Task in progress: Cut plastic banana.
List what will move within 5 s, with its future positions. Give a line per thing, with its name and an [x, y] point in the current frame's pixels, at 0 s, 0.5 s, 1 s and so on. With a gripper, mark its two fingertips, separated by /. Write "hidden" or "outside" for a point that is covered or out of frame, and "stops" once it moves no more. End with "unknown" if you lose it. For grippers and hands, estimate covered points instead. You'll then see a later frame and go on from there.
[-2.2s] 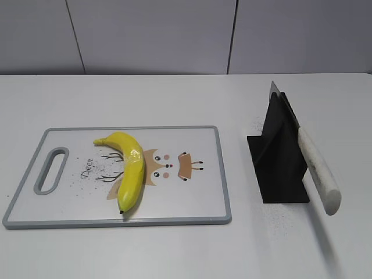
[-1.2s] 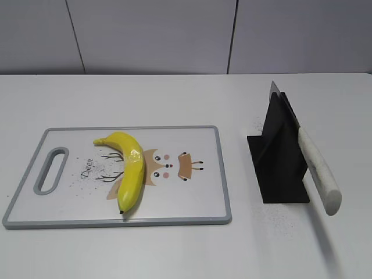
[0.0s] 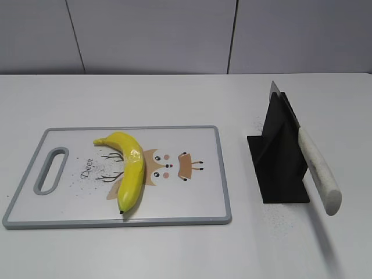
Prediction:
white-handled kitchen knife: [306, 146] [306, 146] [306, 146] [312, 141] [319, 133] [327, 74] [304, 46] [231, 40] [175, 65] [144, 77] [140, 75]
robot's left gripper: outside outside outside outside outside outside outside outside outside/[23, 29] [71, 43]/[69, 72] [69, 60]/[66, 80]
robot's right gripper: outside [370, 147]/outside [301, 167]/[342, 163] [306, 182]/[319, 181] [318, 167]/[330, 167] [336, 103]/[349, 103] [330, 72]/[341, 69] [268, 60]/[274, 54] [230, 84]/[230, 77] [201, 83]/[200, 76] [197, 82]/[196, 75]

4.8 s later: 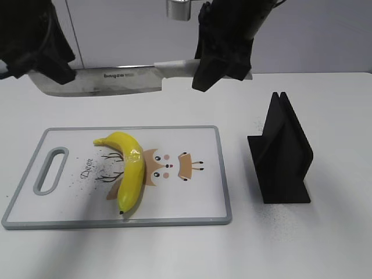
white-handled kitchen knife: [138, 76] [142, 76] [142, 134] [145, 151] [143, 134] [140, 95] [151, 98] [180, 63] [243, 42] [277, 66] [299, 100]
robot's left gripper: [69, 56]/[66, 79] [71, 74]/[70, 81] [74, 124]/[74, 126] [86, 170]/[86, 171] [75, 145]/[75, 146] [61, 103]/[61, 105] [61, 81]/[67, 109] [19, 48]/[48, 73] outside outside outside
robot's right gripper: [198, 85]/[198, 77] [196, 81]/[196, 74] [191, 124]/[191, 117] [191, 165]/[191, 157] [191, 140]/[191, 132] [195, 100]/[195, 91] [199, 102]/[199, 94] [224, 84]/[227, 77] [244, 58]/[254, 55] [350, 91]/[363, 91] [330, 137]/[342, 139]

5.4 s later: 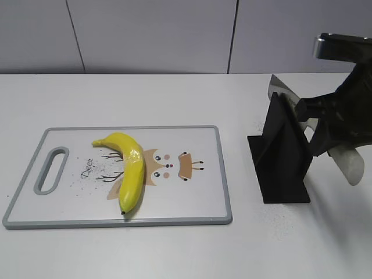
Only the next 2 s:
white-handled kitchen knife: [316, 128] [310, 137] [305, 144] stops
robot's right gripper: [320, 150]/[331, 151] [310, 165]/[335, 166] [335, 153]/outside outside outside

